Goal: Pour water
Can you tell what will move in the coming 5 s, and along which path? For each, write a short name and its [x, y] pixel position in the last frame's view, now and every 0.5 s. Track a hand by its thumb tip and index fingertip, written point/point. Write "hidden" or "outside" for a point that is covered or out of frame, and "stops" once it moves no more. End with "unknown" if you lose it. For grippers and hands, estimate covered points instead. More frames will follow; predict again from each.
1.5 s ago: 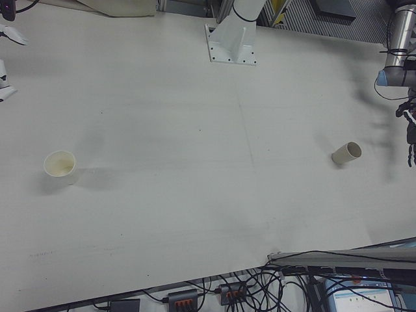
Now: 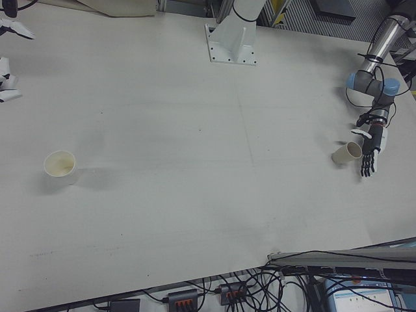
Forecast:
beige paper cup: [346, 153] [346, 153] [346, 153] [346, 153] [346, 152] [350, 150] [357, 148] [362, 146] stops
left robot hand: [36, 38]/[22, 95] [35, 33]/[23, 93] [35, 29]/[23, 90] [31, 24]/[18, 82] [26, 19]/[12, 74] outside outside outside [39, 138]/[14, 190] [49, 140]/[33, 186] [62, 142]/[59, 180]
right robot hand: [351, 131]/[375, 172] [347, 133]/[370, 174] [343, 135]/[365, 175] [341, 137]/[354, 168] [339, 140]/[343, 159] [344, 139]/[346, 156] [352, 136]/[354, 155] [359, 135]/[361, 154] [362, 136]/[365, 154] stops

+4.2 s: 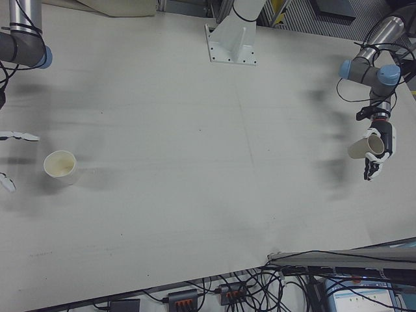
white paper cup: [62, 167] [65, 164] [69, 162] [87, 142] [120, 108] [215, 94] [333, 88] [335, 102] [329, 118] [257, 125] [157, 128]
beige paper cup: [366, 147] [365, 147] [365, 148] [357, 148] [343, 147] hidden hidden hidden hidden hidden hidden
left robot hand: [39, 138]/[14, 190] [53, 141]/[41, 184] [66, 143]/[67, 178] [93, 131]/[98, 161] [132, 106]/[132, 136] [226, 94]/[231, 127] [341, 88]/[354, 123] [342, 99]/[352, 132] [336, 111]/[342, 141] [269, 117]/[270, 146] [176, 121]/[170, 149]
right robot hand: [363, 136]/[366, 154] [362, 137]/[365, 155] [362, 138]/[365, 155] [354, 137]/[356, 155] [339, 136]/[340, 155] [330, 133]/[332, 153] [324, 131]/[326, 150] [316, 128]/[317, 147] [308, 125]/[308, 143] [328, 129]/[327, 148] [359, 137]/[359, 155]

